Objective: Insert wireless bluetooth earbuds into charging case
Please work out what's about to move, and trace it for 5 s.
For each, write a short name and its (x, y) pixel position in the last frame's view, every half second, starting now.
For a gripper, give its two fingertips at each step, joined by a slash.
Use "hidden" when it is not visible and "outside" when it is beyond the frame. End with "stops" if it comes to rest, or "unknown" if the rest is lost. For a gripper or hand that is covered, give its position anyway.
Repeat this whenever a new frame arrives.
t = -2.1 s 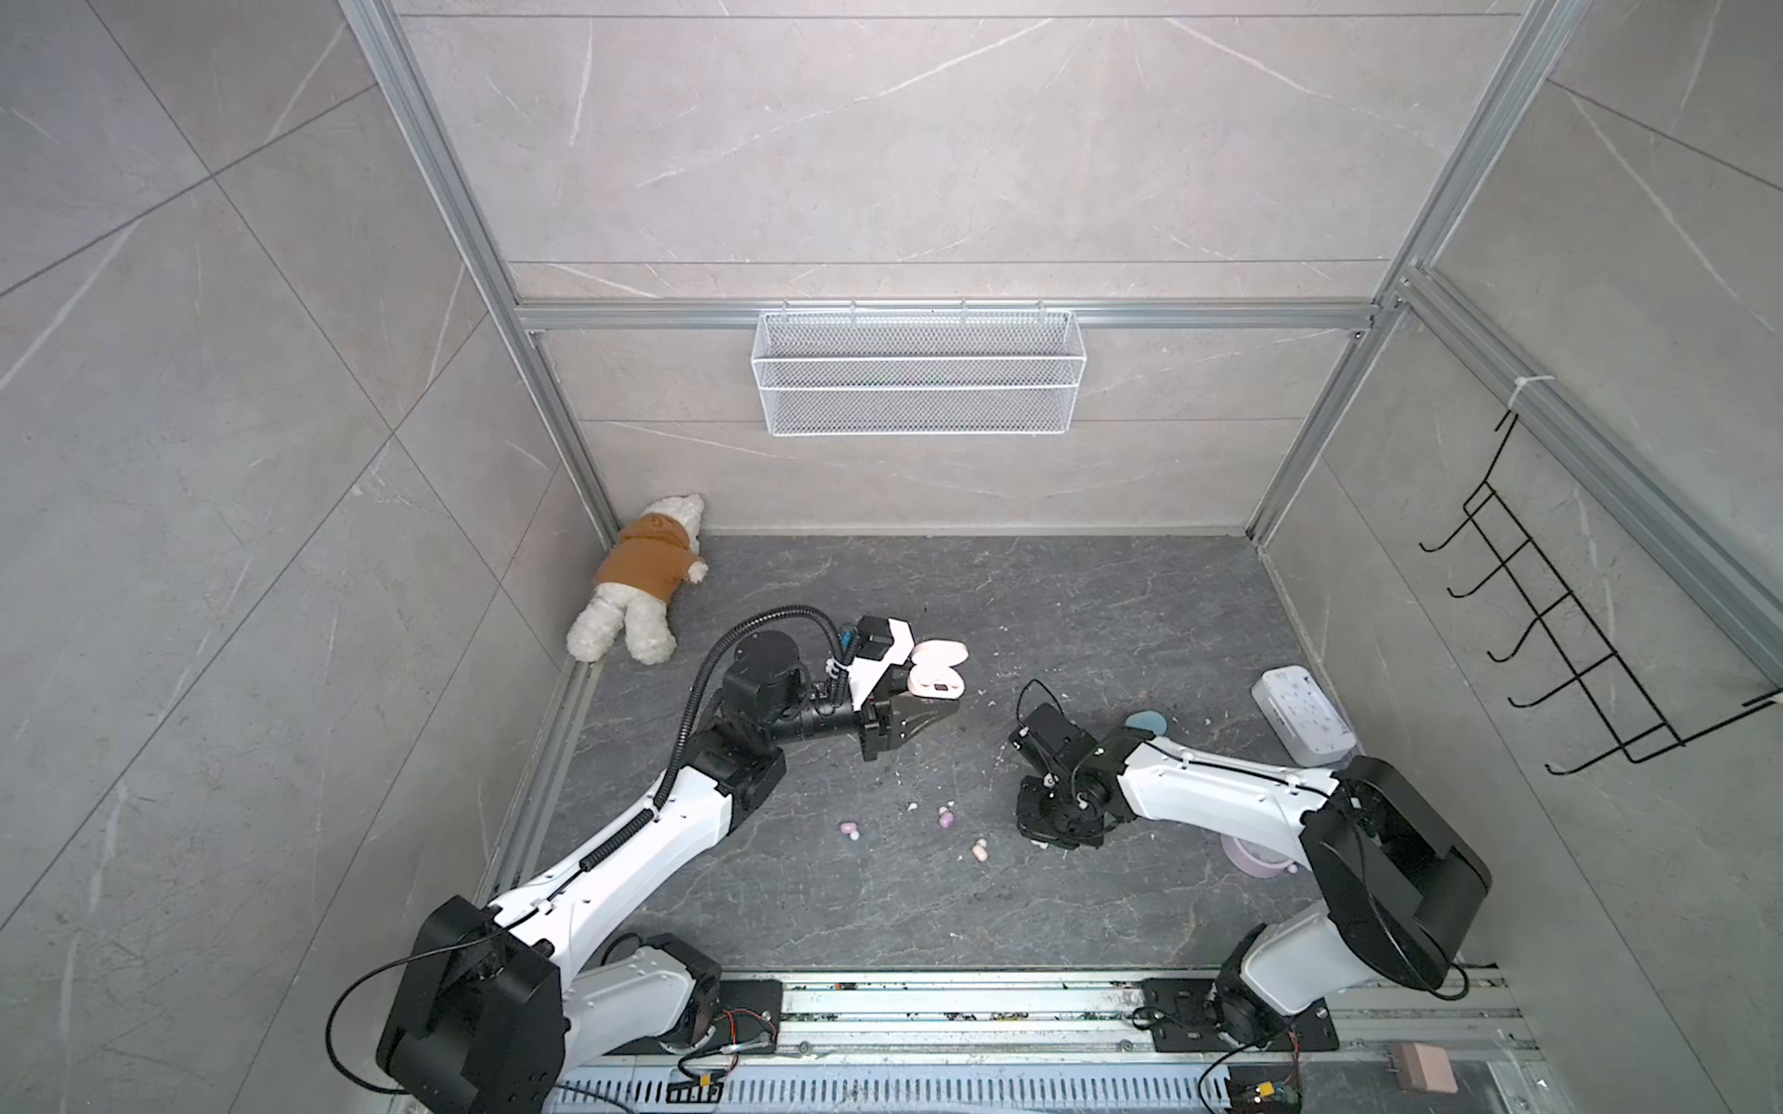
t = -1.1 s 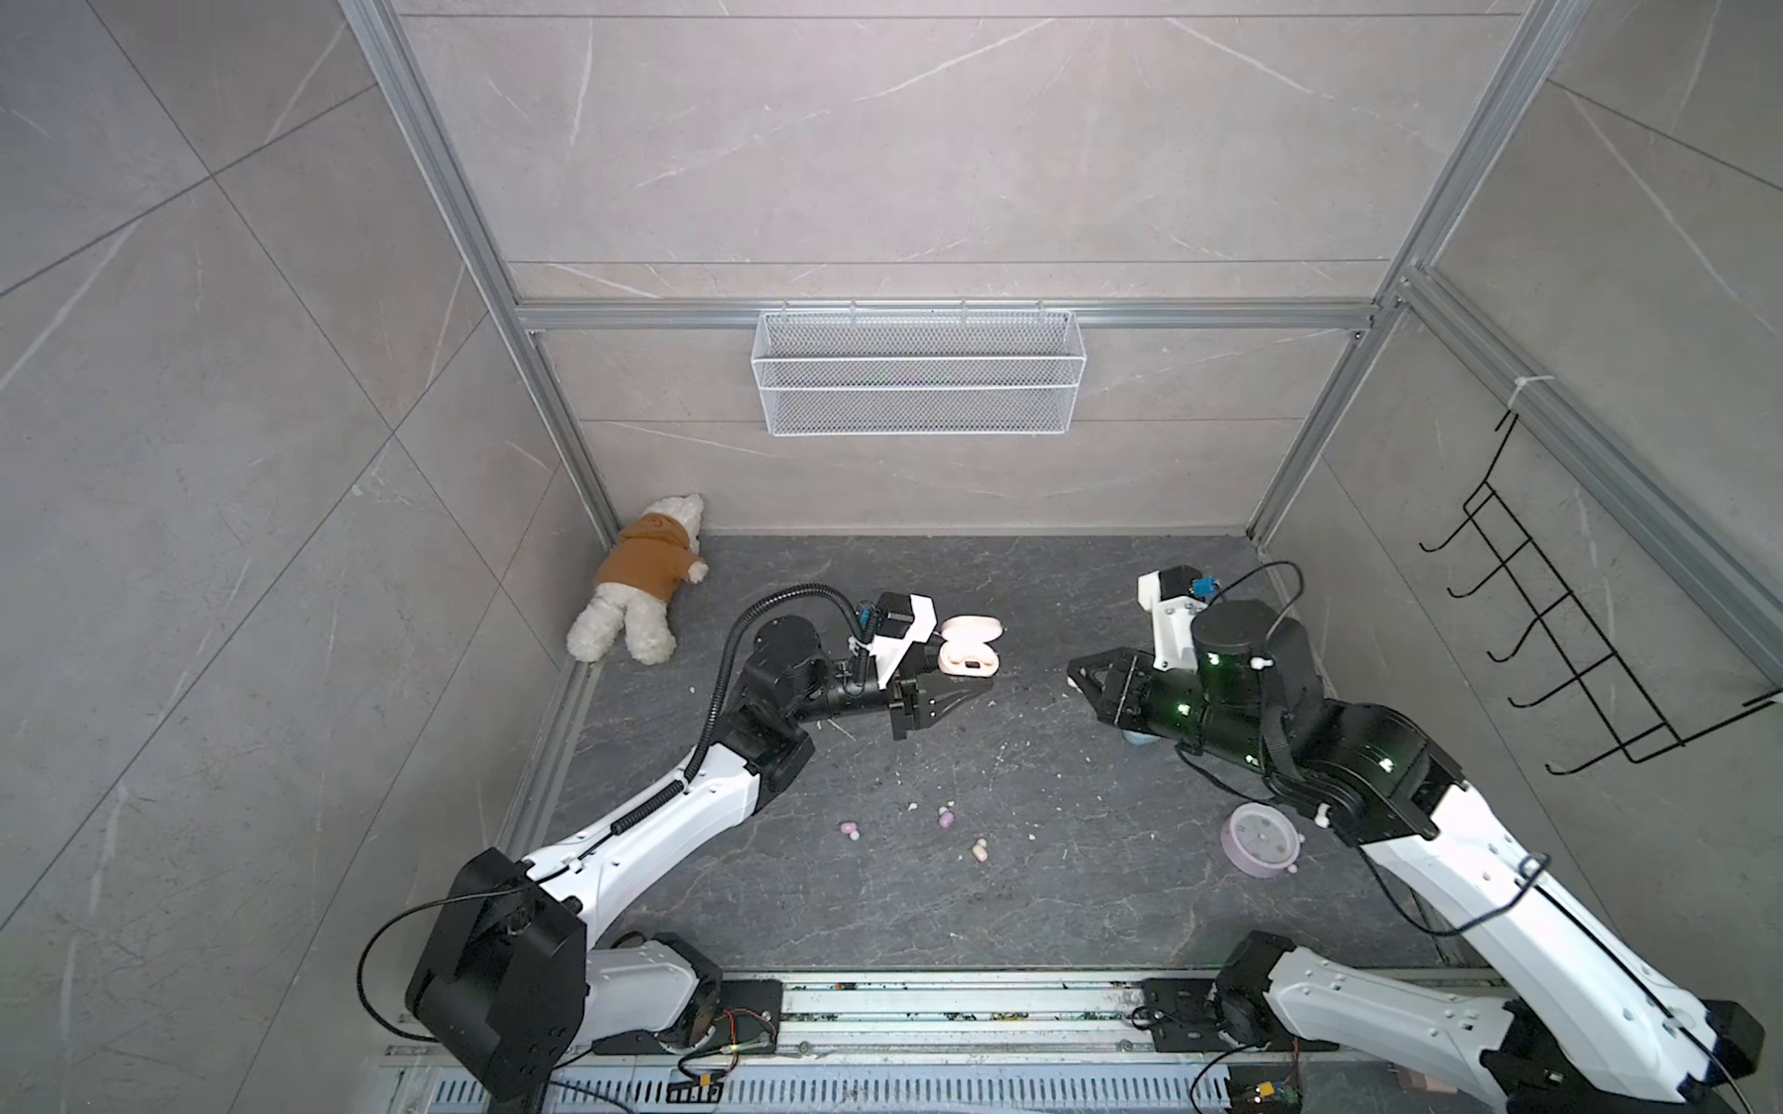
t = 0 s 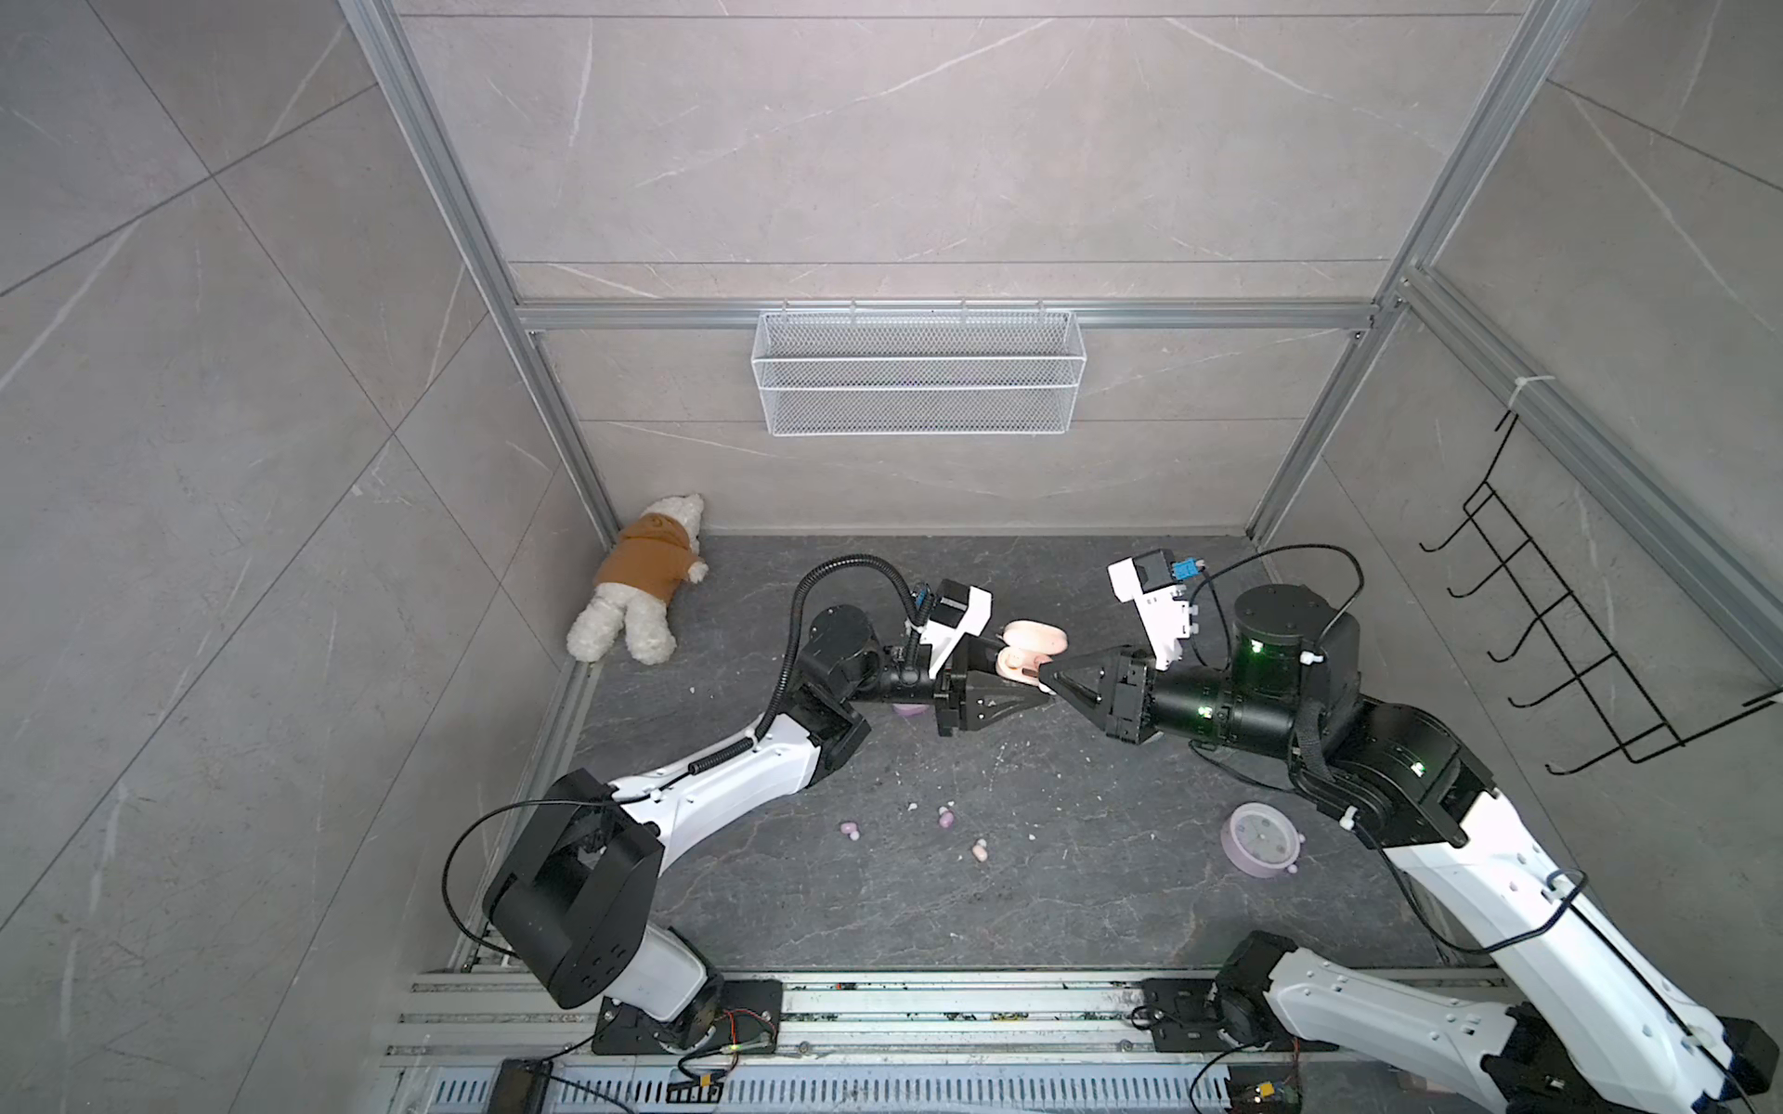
pale pink charging case: (1028, 652) (1030, 661) (1028, 663) (1028, 663) (1028, 663) (1028, 661) (1031, 665) (1013, 662) (956, 643) (900, 630) (900, 632)
pale pink earbud: (1042, 680) (1036, 676) (1034, 674) (1033, 674) (1031, 674) (1029, 675) (1031, 682) (1017, 679) (965, 659) (911, 644) (911, 645)
robot's left gripper: (1046, 664)/(1047, 695) (1048, 672)/(1047, 706) (1048, 675)/(1046, 710) (1048, 676)/(1046, 711) (1047, 676)/(1045, 711) (1046, 673)/(1046, 708) (1047, 672)/(1048, 707) (1045, 678)/(1045, 713) (953, 636)/(961, 664) (913, 639)/(925, 666) (912, 639)/(924, 667)
robot's right gripper: (1039, 671)/(1046, 670) (1037, 668)/(1044, 666) (1035, 665)/(1042, 663) (1033, 667)/(1042, 665) (1035, 669)/(1048, 666) (1030, 665)/(1051, 660) (1035, 663)/(1065, 657) (1044, 676)/(1078, 669) (1026, 763)/(1062, 756) (960, 863)/(1003, 855) (964, 884)/(1006, 874)

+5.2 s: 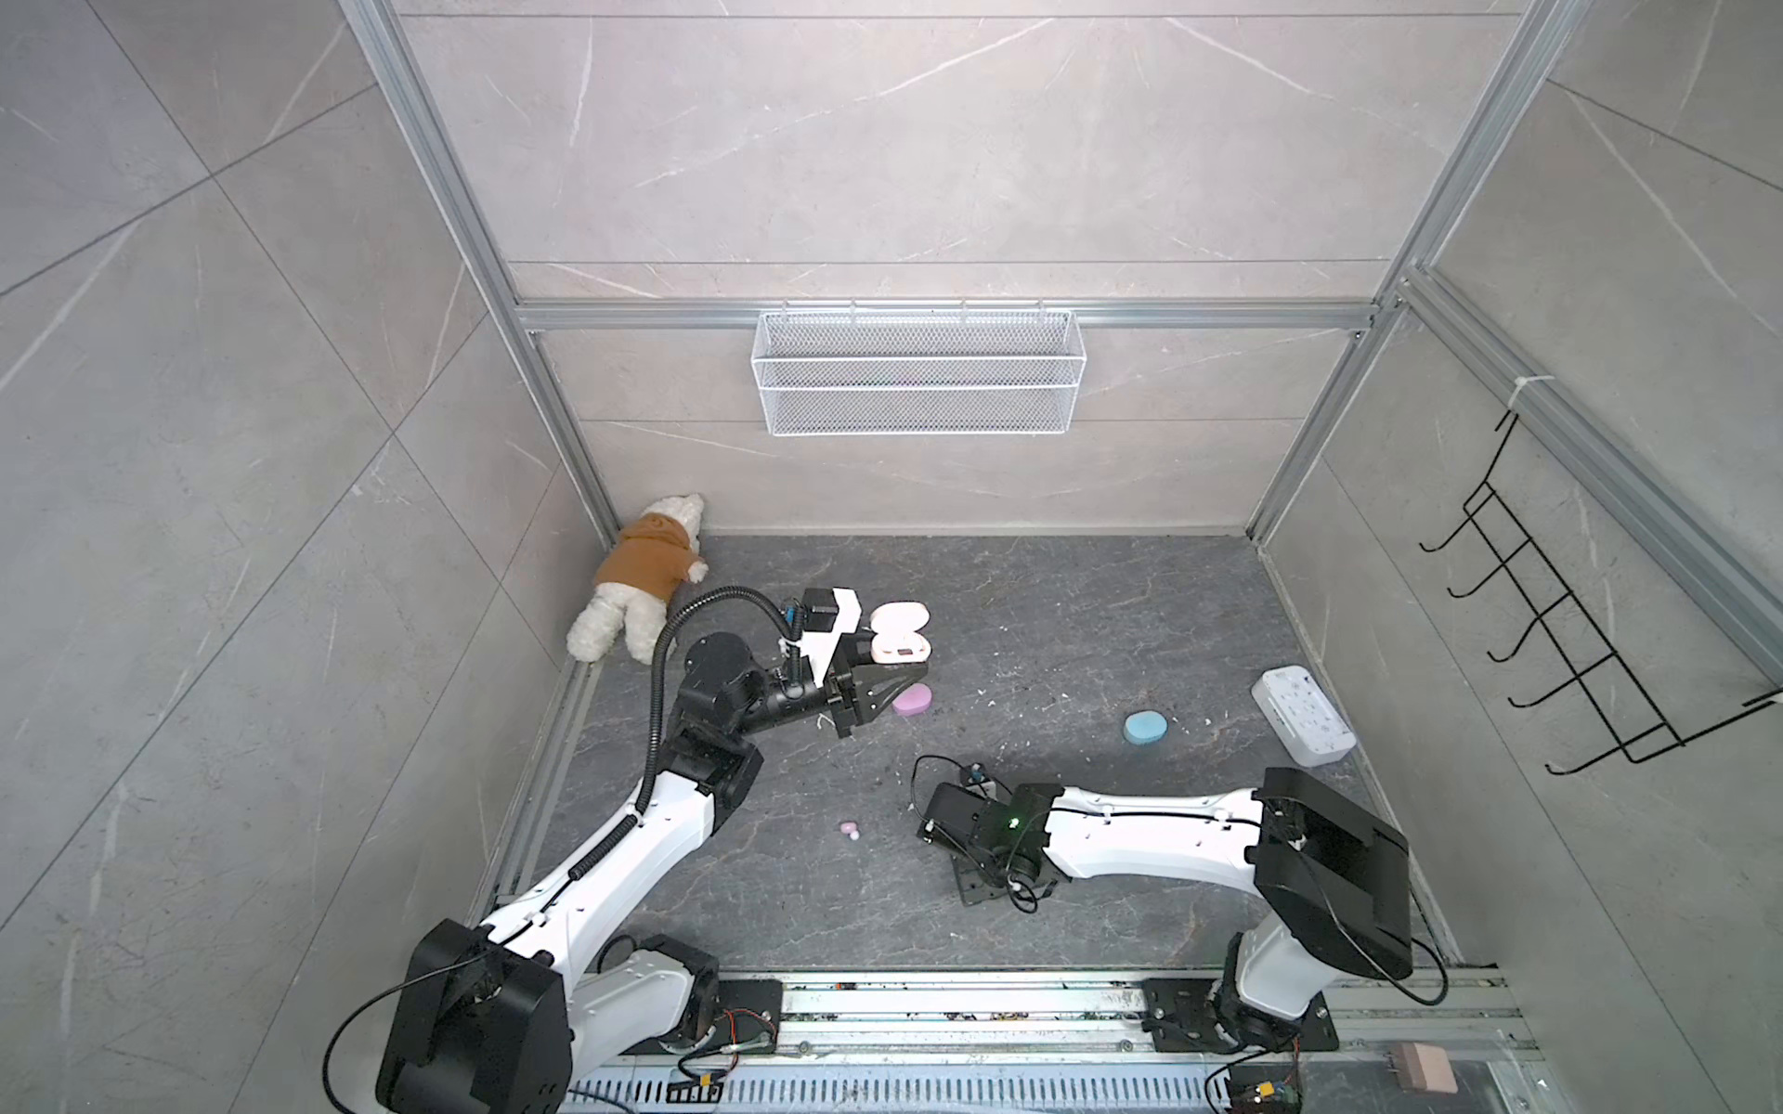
robot's right gripper: (968, 878)/(1008, 867) (990, 841)/(1030, 832) (1031, 813)/(1070, 804) (1025, 839)/(1067, 836) (1029, 841)/(1069, 841) (1017, 848)/(1055, 850) (996, 812)/(1033, 813) (1033, 812)/(1071, 819) (1001, 810)/(1040, 820) (978, 829)/(1015, 838) (996, 842)/(1037, 848)

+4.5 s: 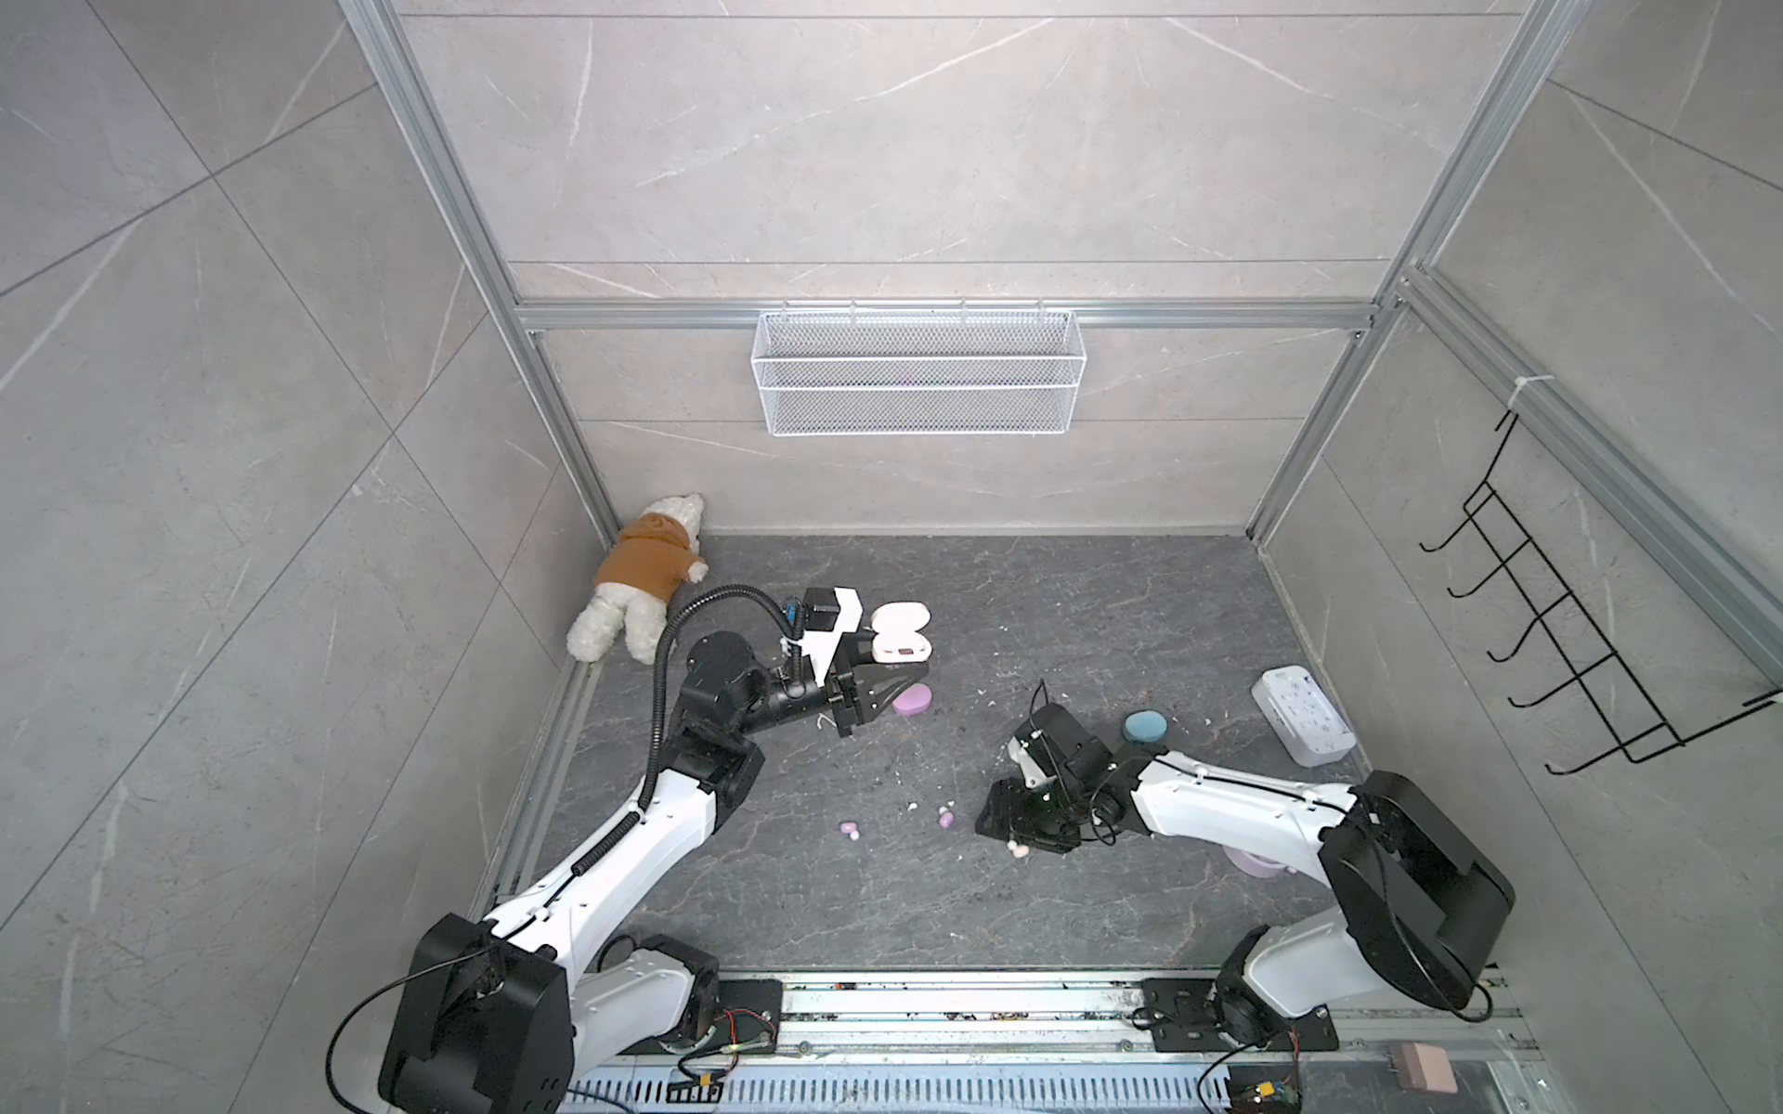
pale pink earbud: (1017, 849) (1020, 858) hidden hidden hidden hidden hidden hidden (1006, 852) (958, 830) (958, 830)
robot's right gripper: (978, 829)/(1015, 838) (996, 842)/(1037, 848) (1007, 857)/(1040, 861) (997, 856)/(1021, 858) (1007, 858)/(1031, 859) (1029, 856)/(1054, 858) (1043, 854)/(1070, 857) (1013, 851)/(1045, 858) (986, 841)/(1018, 853) (959, 821)/(991, 831) (958, 819)/(986, 826)

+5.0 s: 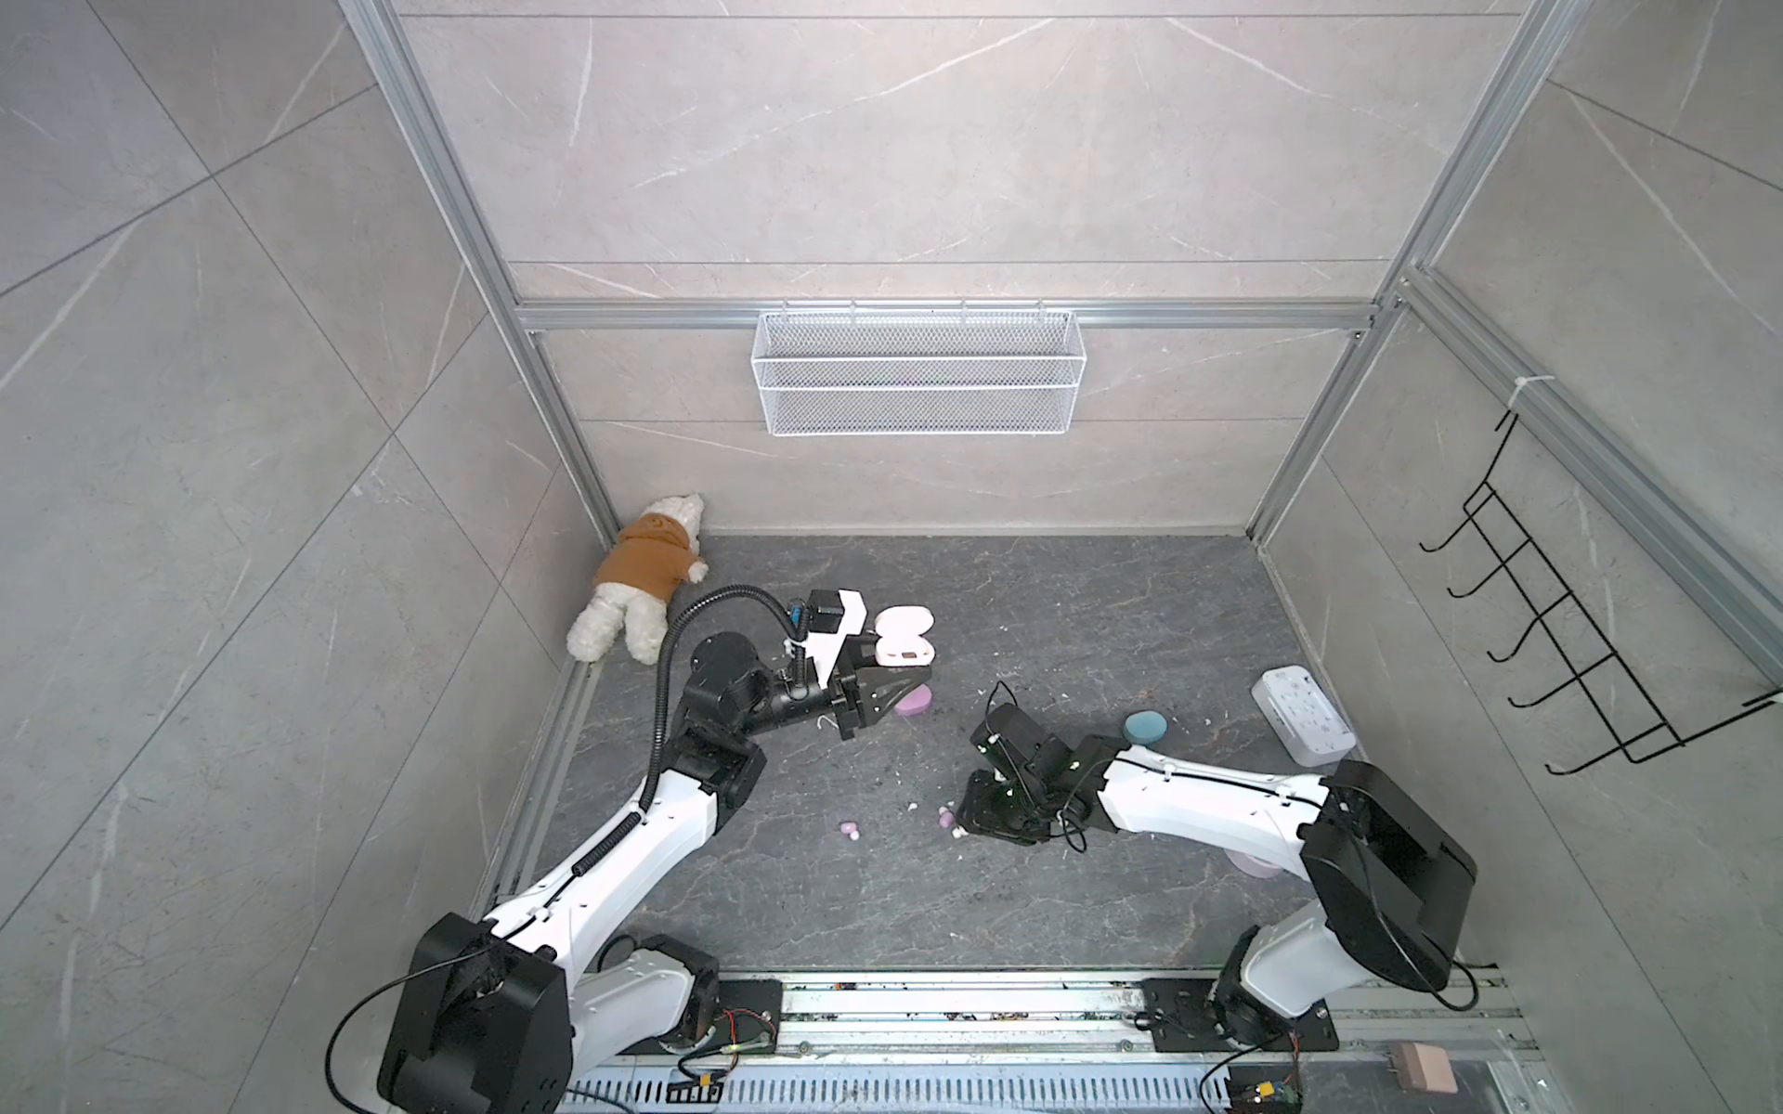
robot's right gripper: (958, 819)/(986, 826) (938, 829)/(967, 832) (932, 857)/(961, 851) (931, 830)/(961, 825) (948, 834)/(980, 826) (1016, 834)/(1050, 827) (978, 834)/(1022, 827) (990, 829)/(1033, 825) (1040, 831)/(1083, 830) (981, 826)/(1028, 826) (958, 824)/(1001, 826)

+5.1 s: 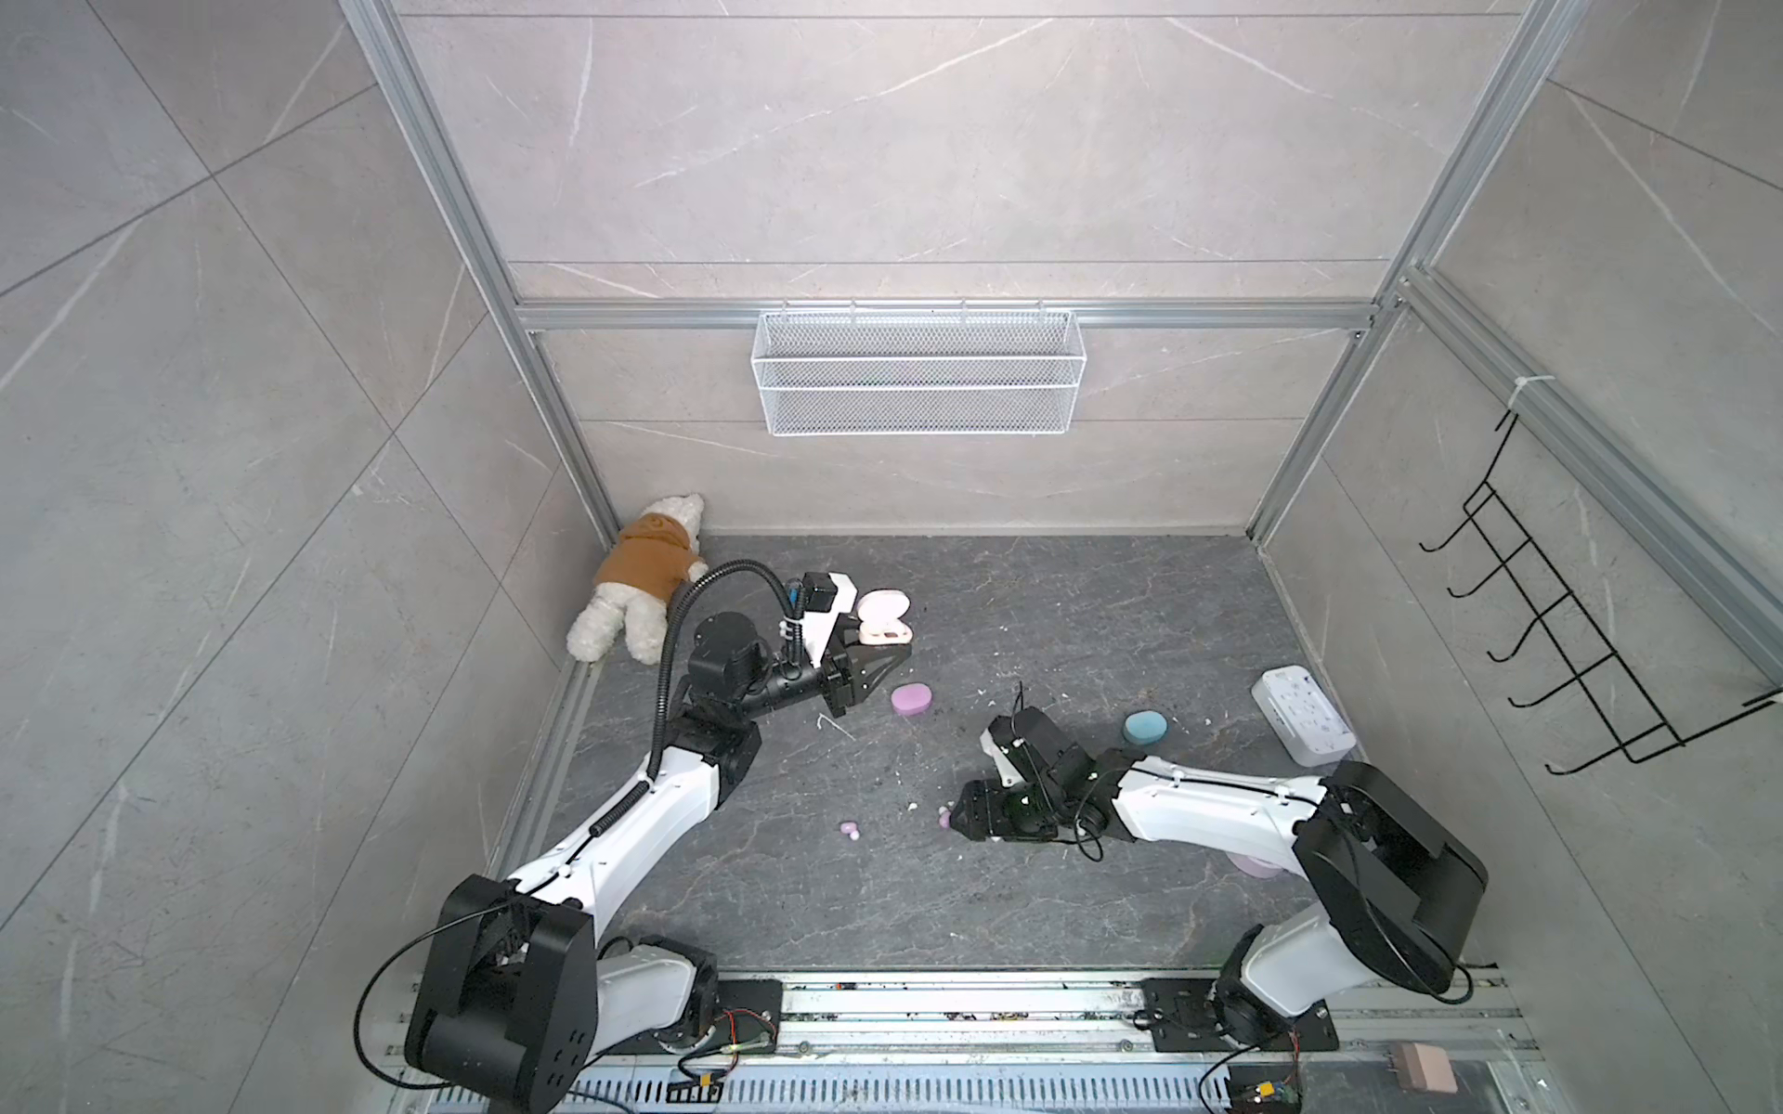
robot's right gripper: (951, 823)/(993, 826) (957, 827)/(1000, 825) (958, 844)/(999, 837) (937, 840)/(977, 831) (943, 853)/(982, 843) (954, 857)/(997, 850) (957, 838)/(986, 836) (966, 850)/(992, 848) (967, 854)/(986, 852) (971, 855)/(985, 854) (989, 811)/(1002, 812)

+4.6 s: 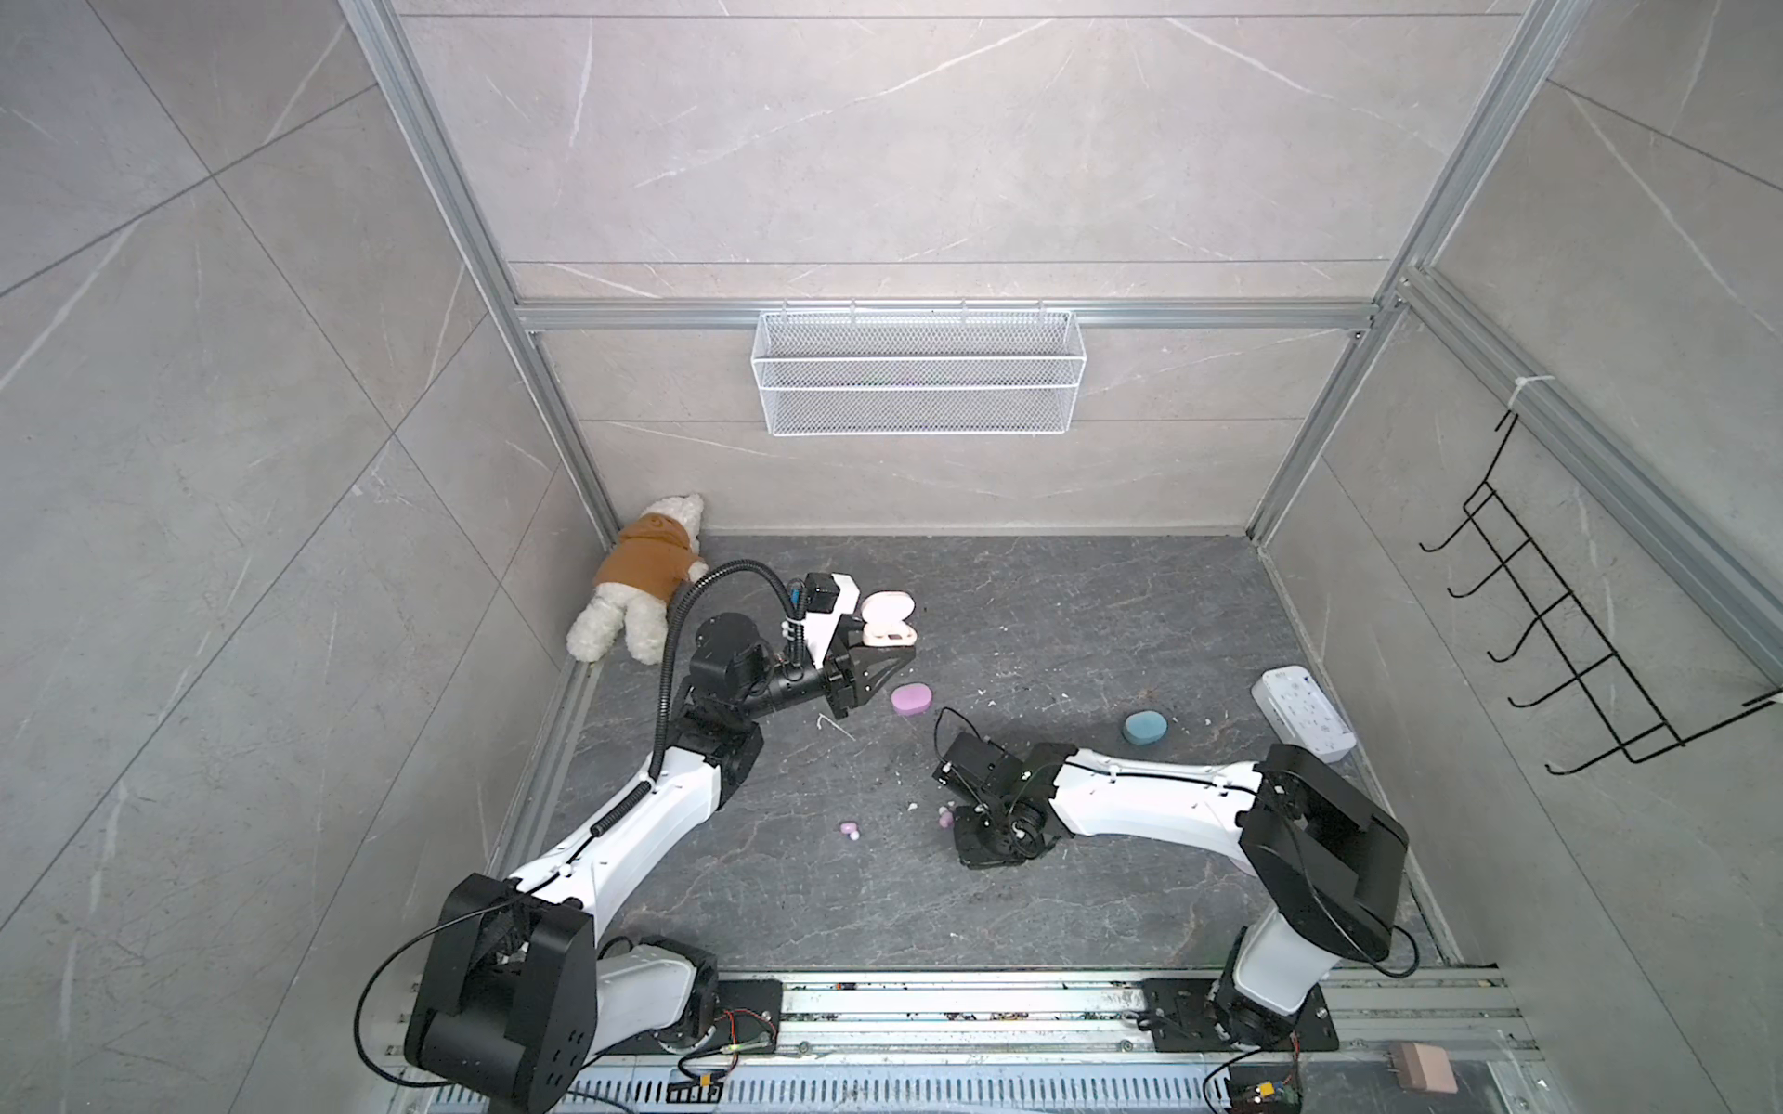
pale pink charging case: (886, 618) (921, 634) (957, 650) (987, 659) (1001, 659) (1002, 662) (1000, 661) (998, 660) (991, 651) (987, 658) (985, 670)
pale pink earbud: (897, 632) (931, 649) (966, 666) (993, 678) (1003, 680) hidden hidden hidden (997, 666) (997, 675) hidden
robot's left gripper: (900, 631)/(913, 653) (919, 645)/(931, 667) (966, 666)/(976, 691) (1006, 668)/(1015, 699) (1017, 666)/(1026, 698) (1017, 666)/(1025, 700) (1016, 666)/(1024, 701) (1014, 666)/(1022, 701) (1003, 652)/(1014, 685) (1001, 662)/(1011, 694) (999, 667)/(1008, 700)
robot's right gripper: (972, 854)/(985, 853) (998, 794)/(1011, 795) (1026, 711)/(1038, 712) (1010, 669)/(1019, 670) (989, 658)/(997, 659) (982, 660)/(990, 661) (976, 659)/(987, 661) (983, 655)/(1003, 657) (999, 656)/(1021, 658) (987, 613)/(1012, 614) (979, 635)/(1000, 635)

